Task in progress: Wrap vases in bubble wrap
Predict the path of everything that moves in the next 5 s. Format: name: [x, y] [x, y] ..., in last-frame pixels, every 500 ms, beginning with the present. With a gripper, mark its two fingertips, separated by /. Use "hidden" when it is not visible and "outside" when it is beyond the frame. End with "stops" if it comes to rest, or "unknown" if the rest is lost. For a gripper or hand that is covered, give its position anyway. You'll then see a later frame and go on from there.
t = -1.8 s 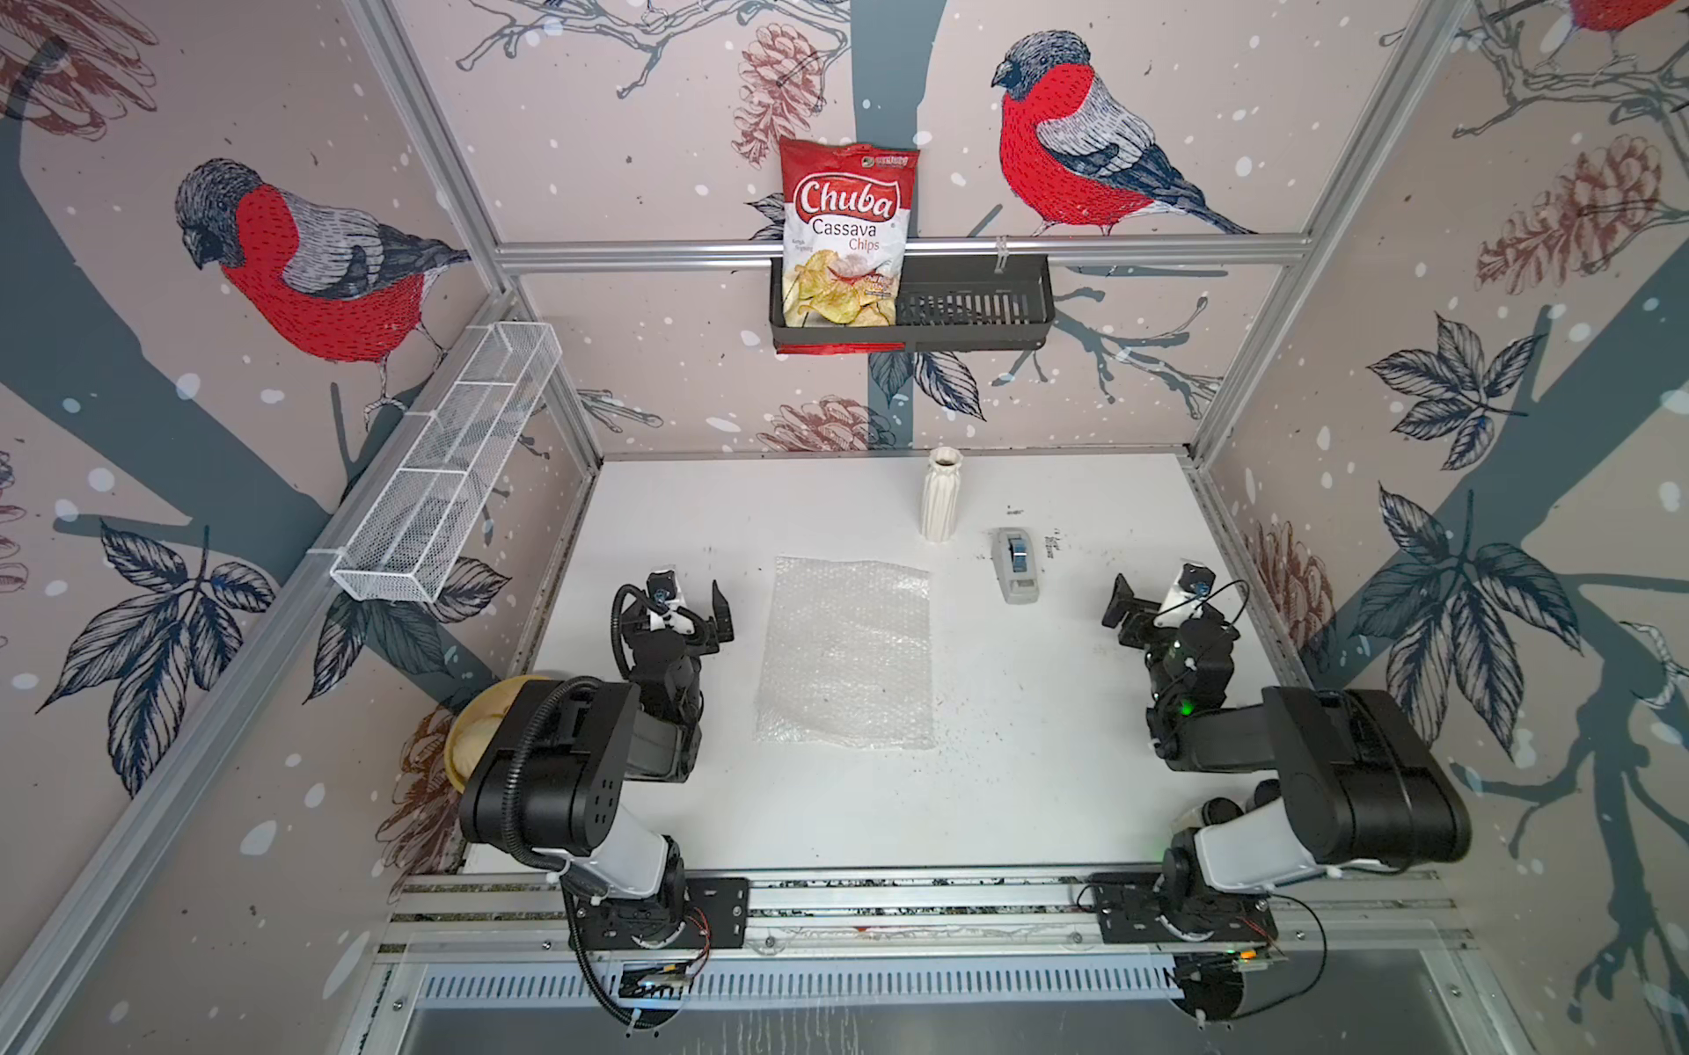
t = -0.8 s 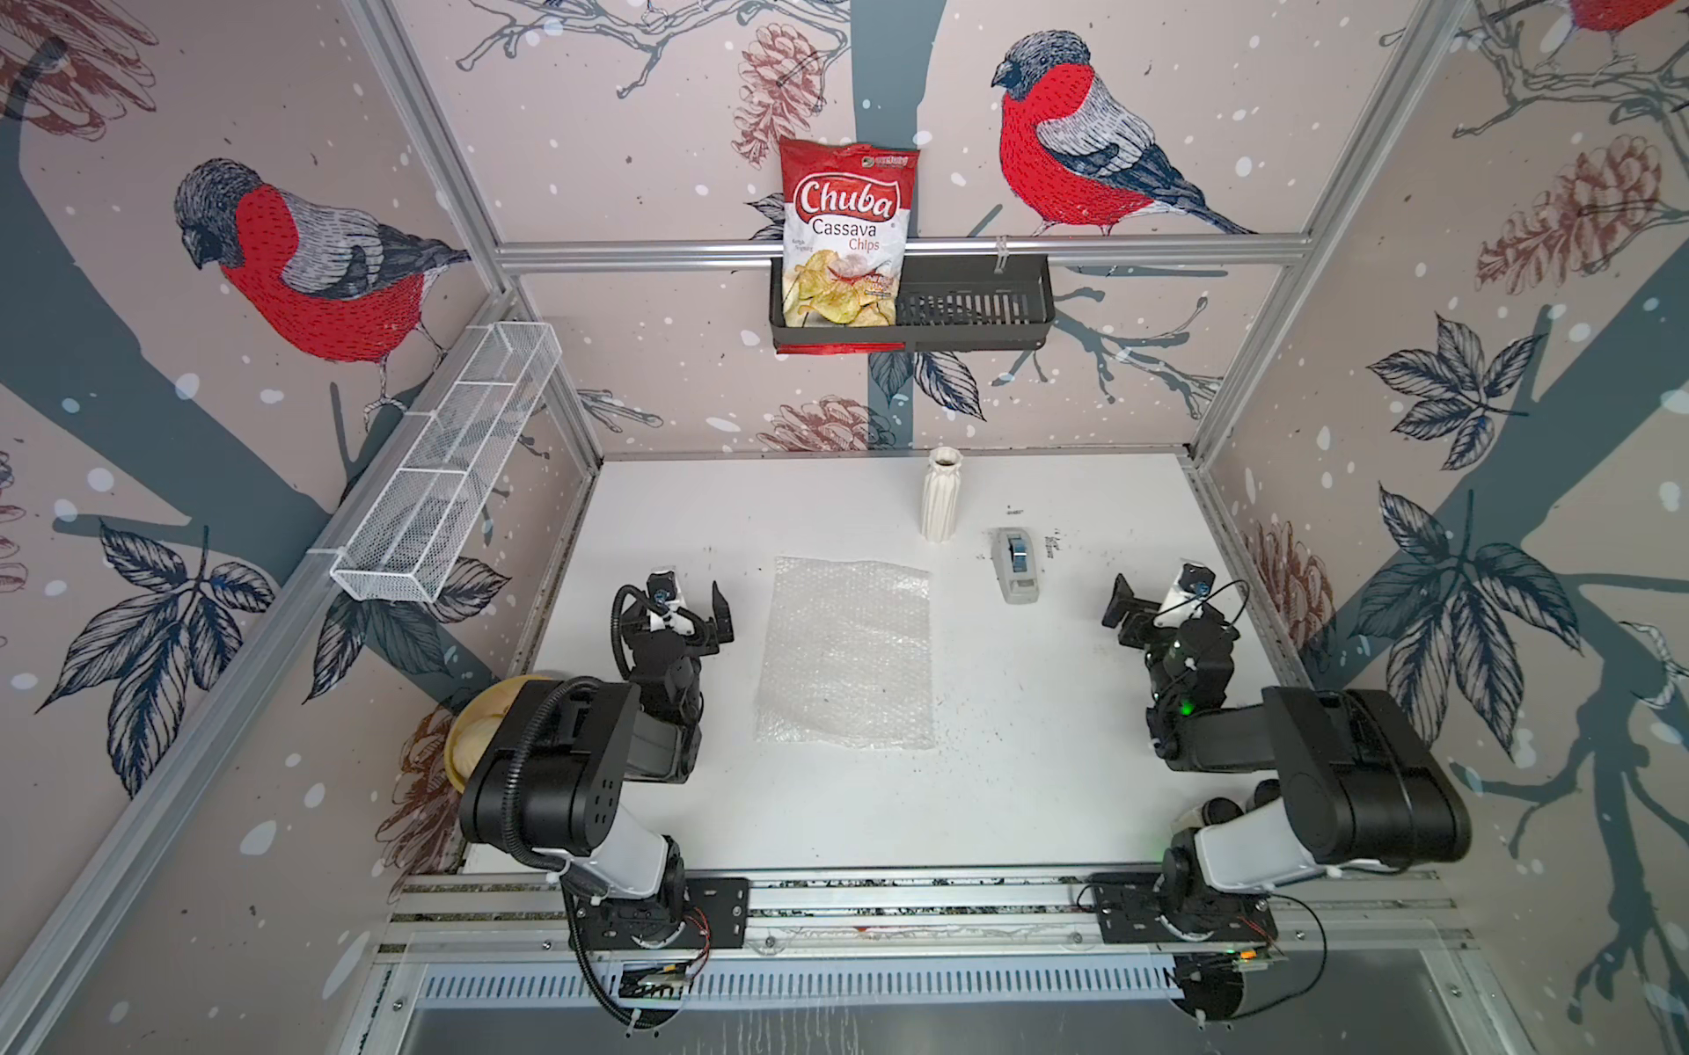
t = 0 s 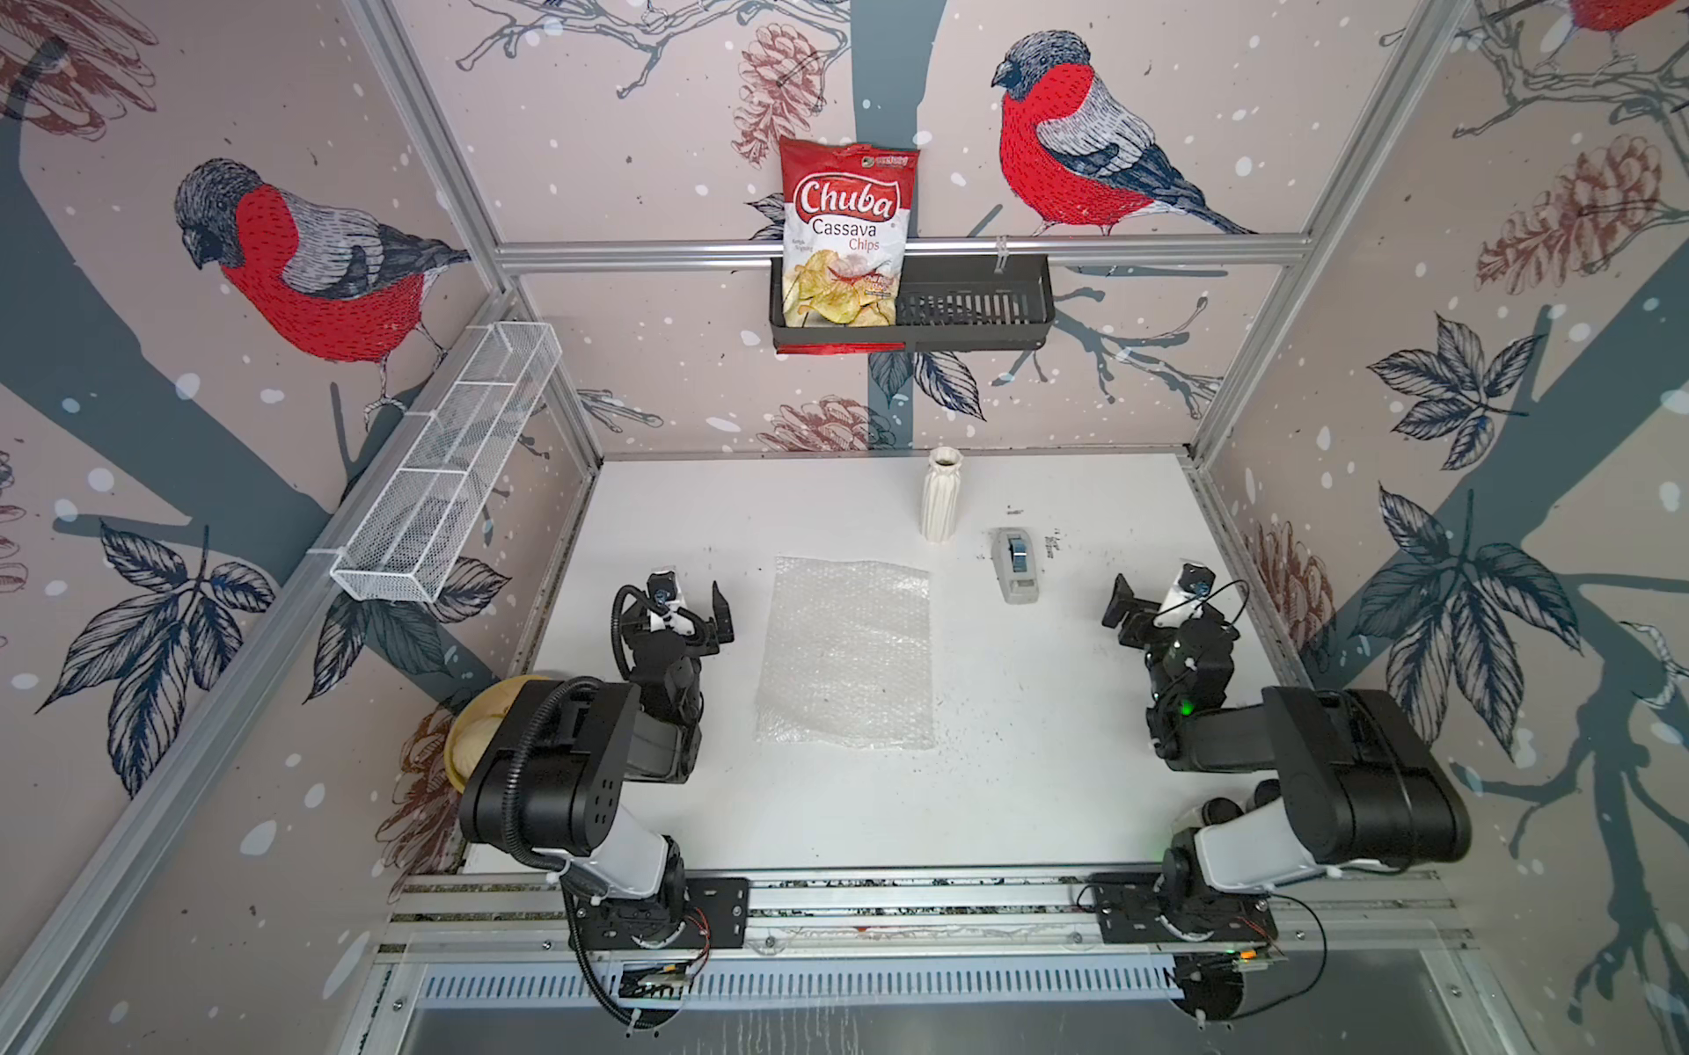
robot's left gripper: [646, 593]/[712, 584] [647, 569]/[720, 562] [727, 601]/[783, 599] [680, 655]/[732, 626] [692, 652]/[741, 625] stops
robot's right gripper: [1121, 579]/[1186, 592] [1112, 572]/[1181, 582] [1135, 515]/[1191, 547] [1157, 486]/[1196, 528] [1012, 441]/[1067, 456] [931, 477]/[988, 470] [925, 491]/[981, 484] [923, 482]/[977, 478] [923, 475]/[965, 471] [933, 463]/[969, 458] [922, 478]/[978, 468]

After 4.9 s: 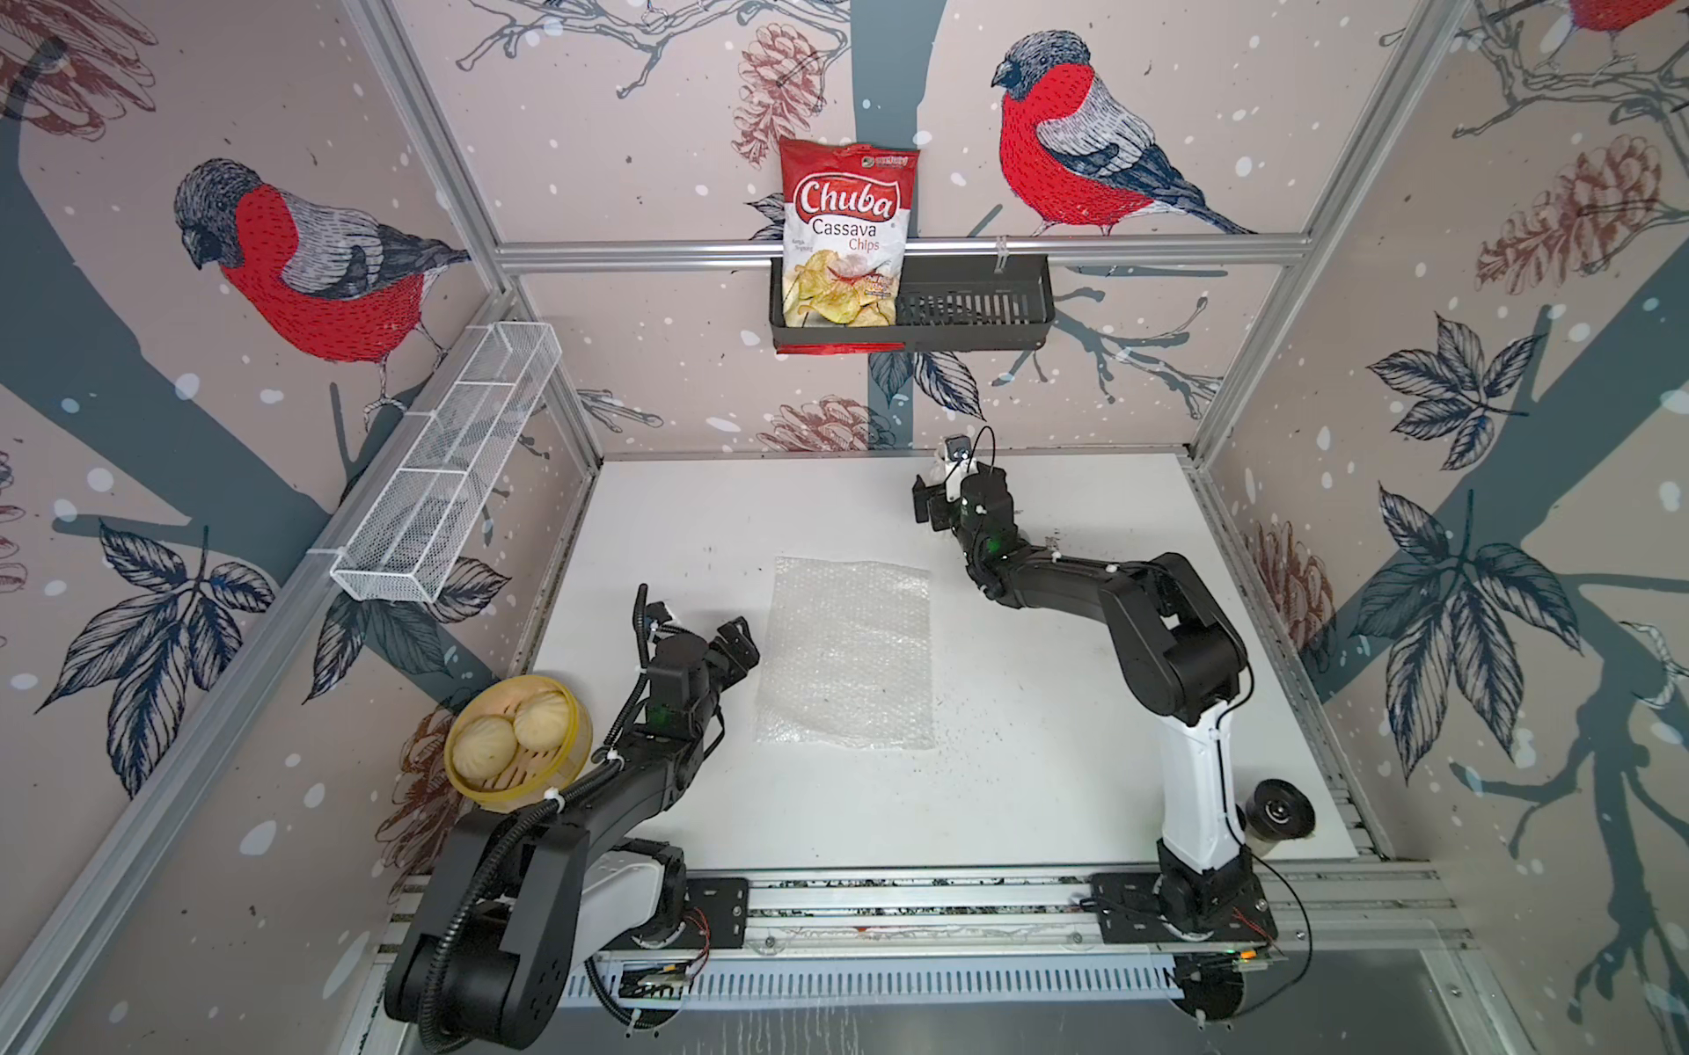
white ribbed vase: [940, 493] [940, 493] [940, 491] [893, 538] hidden hidden hidden hidden hidden [863, 644] [863, 644]
robot's left gripper: [701, 647]/[742, 620] [701, 647]/[742, 620] [701, 648]/[743, 620] [694, 645]/[738, 615] [686, 656]/[728, 623] [648, 675]/[688, 633] stops
robot's right gripper: [921, 477]/[977, 464] [918, 478]/[965, 471] [924, 478]/[958, 470] [867, 556]/[891, 527] [857, 633]/[871, 597] [844, 649]/[853, 613] [825, 656]/[839, 613] [843, 658]/[859, 615] [849, 652]/[861, 615] [853, 674]/[862, 636] [855, 674]/[863, 636]

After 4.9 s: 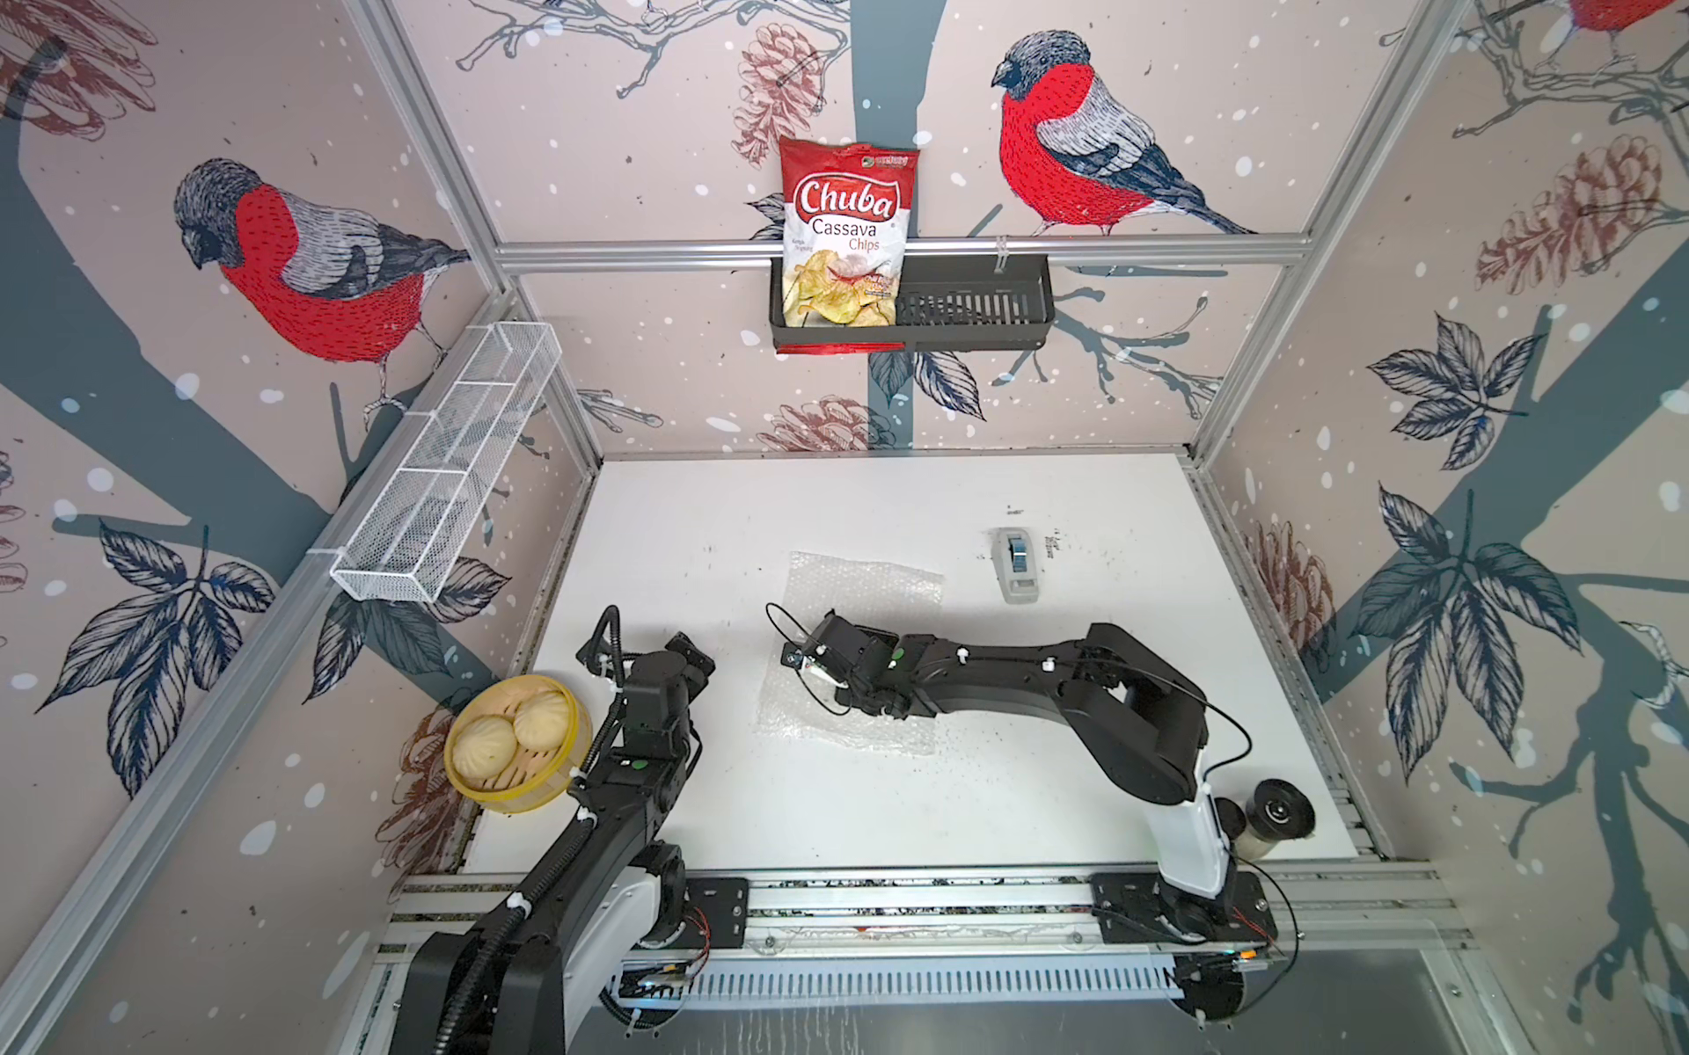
bubble wrap sheet: [852, 651] [852, 651] [852, 651] [852, 651] [852, 651] [852, 651] [855, 649] [856, 631] [859, 617] stops
robot's left gripper: [643, 677]/[681, 635] [643, 676]/[681, 634] [643, 675]/[681, 634] [643, 676]/[681, 634] [643, 676]/[681, 635] [643, 676]/[681, 635] [646, 672]/[685, 632] [659, 663]/[699, 629] [668, 660]/[709, 627] [721, 624]/[773, 600] [762, 593]/[814, 574]
robot's right gripper: [854, 674]/[863, 636] [856, 674]/[865, 633] [848, 666]/[864, 615] [834, 681]/[856, 632] [844, 752]/[859, 717] [848, 737]/[858, 717] [850, 707]/[851, 706] [857, 649]/[857, 648] [868, 620]/[881, 603] [872, 601]/[889, 583] [869, 607]/[885, 589]

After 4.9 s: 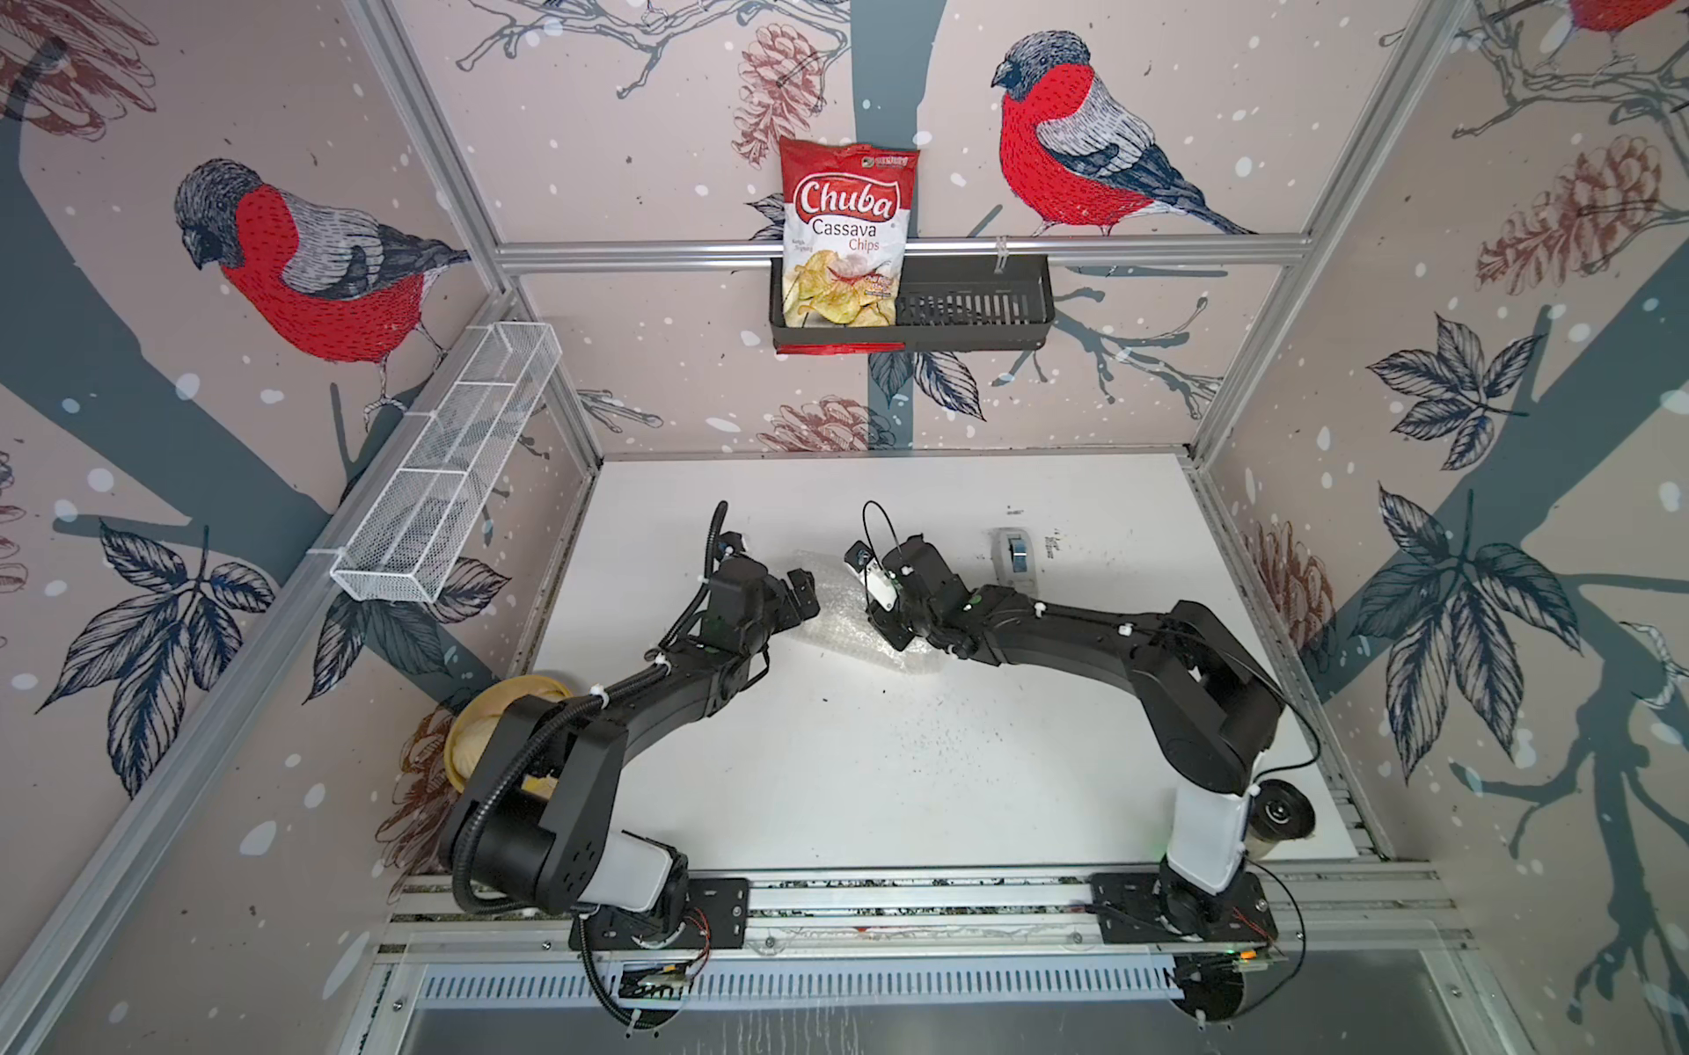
robot's right gripper: [870, 608]/[886, 589] [887, 590]/[906, 571] [850, 662]/[883, 614] [853, 658]/[887, 607] [856, 658]/[887, 613] [857, 649]/[887, 607] [853, 649]/[881, 611] [850, 661]/[878, 620] [847, 656]/[882, 604] [846, 663]/[875, 618] [847, 661]/[870, 626]

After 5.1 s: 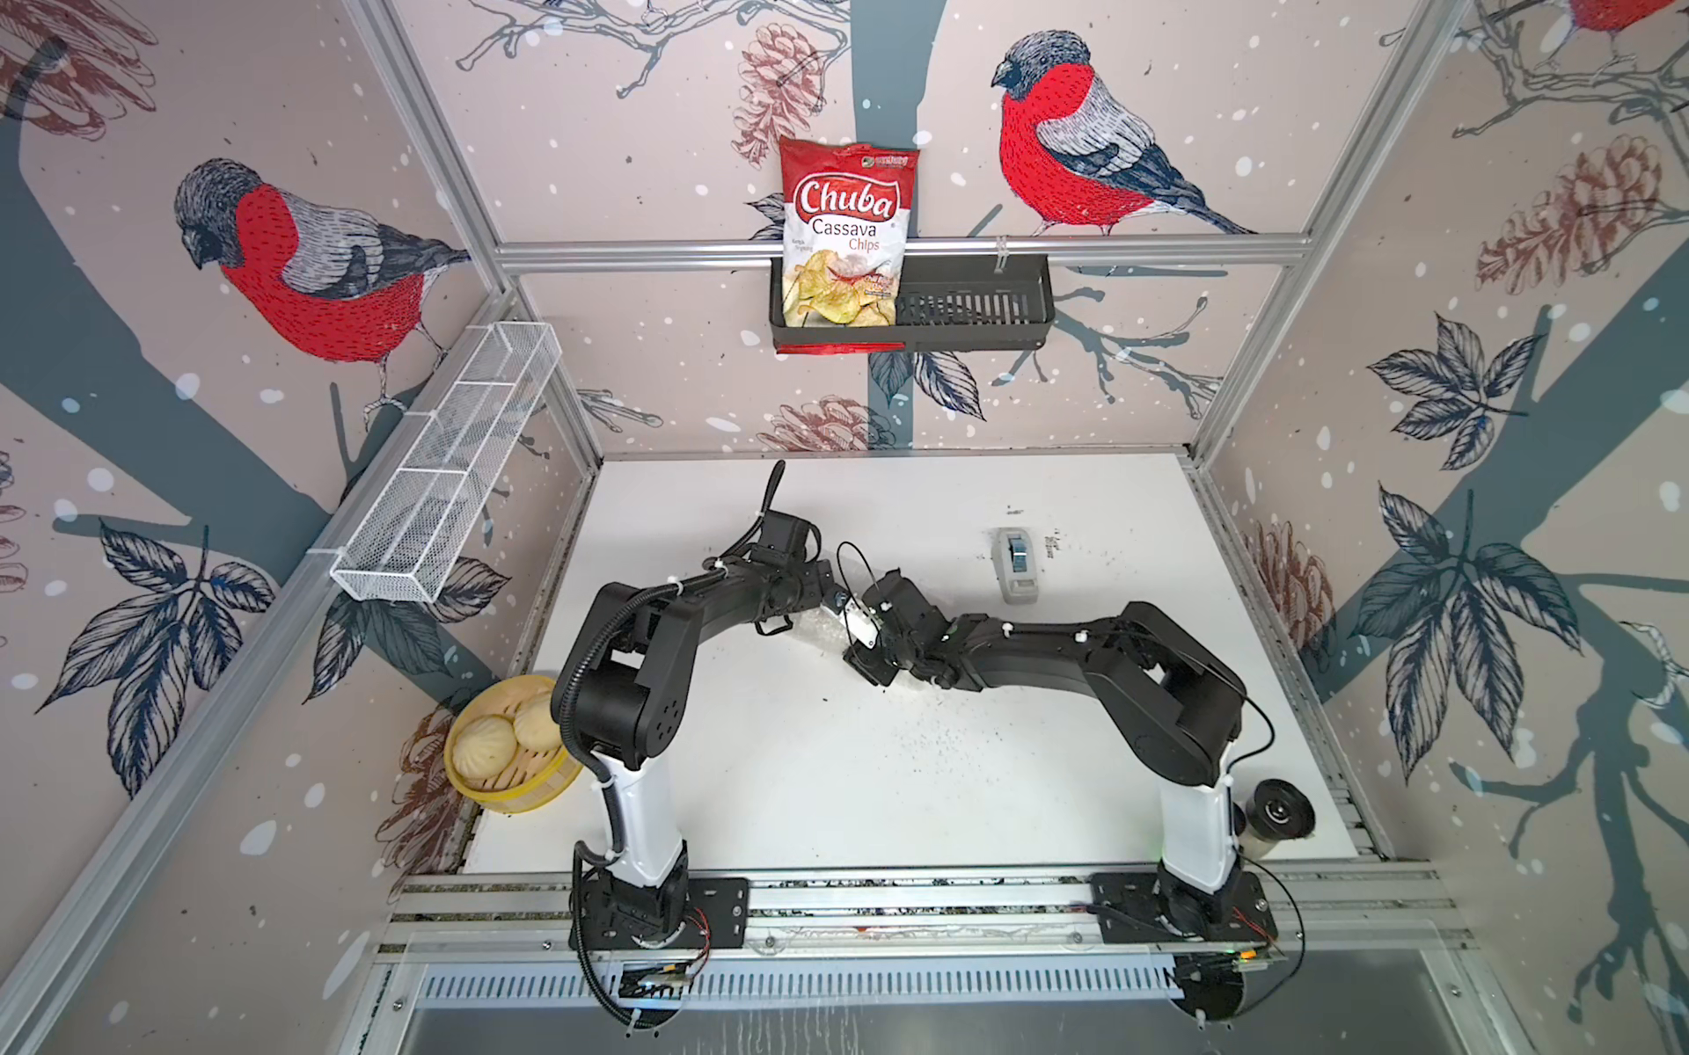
robot's left gripper: [773, 597]/[826, 584] [716, 567]/[770, 542] [751, 628]/[797, 601] [796, 646]/[827, 619] [832, 638]/[854, 615] [835, 634]/[852, 613] [835, 624]/[855, 605] stops
robot's right gripper: [846, 657]/[868, 625] [841, 649]/[865, 620] [840, 637]/[865, 628] [844, 639]/[861, 644] [845, 639]/[856, 648] [841, 640]/[852, 651] [831, 641]/[852, 651] [874, 623]/[920, 625] [898, 601]/[921, 603] [869, 619]/[886, 624] [859, 620]/[873, 629]

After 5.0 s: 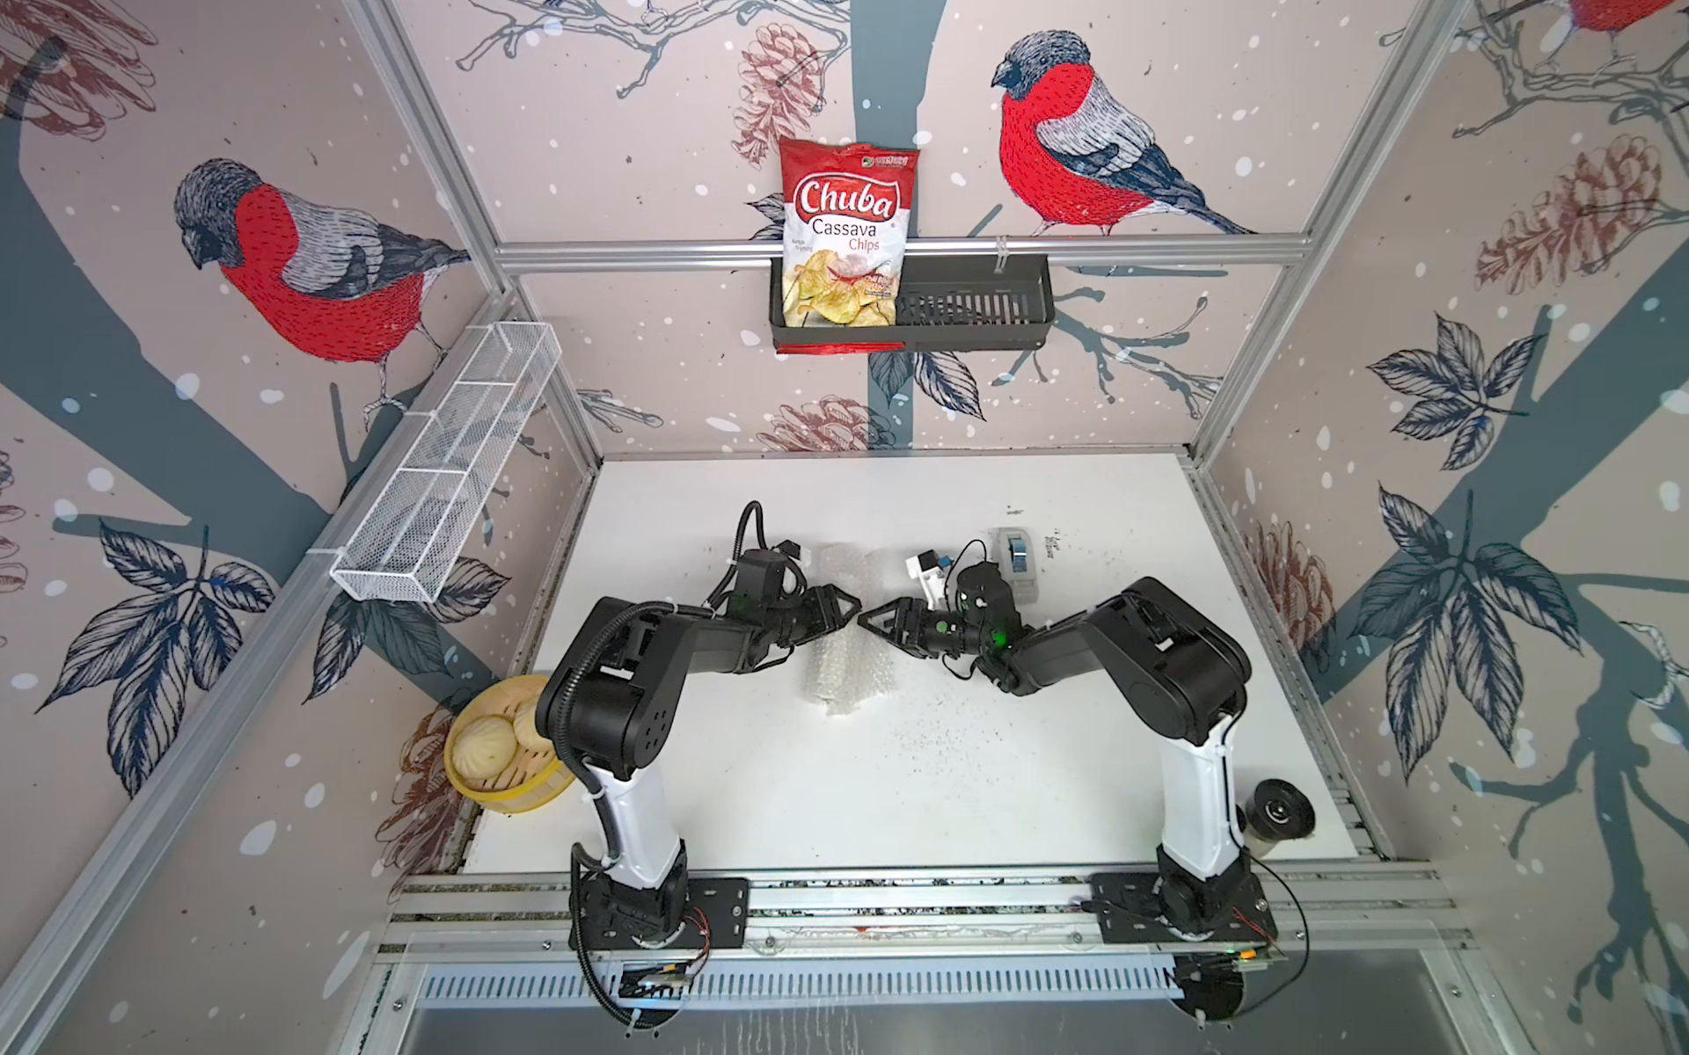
robot's right gripper: [859, 620]/[873, 629] [850, 613]/[861, 621] [845, 611]/[855, 621] [842, 616]/[847, 623] [836, 624]/[842, 631] [877, 583]/[911, 585] [1037, 528]/[1069, 544] [1025, 547]/[1049, 556] [1017, 560]/[1037, 567] stops

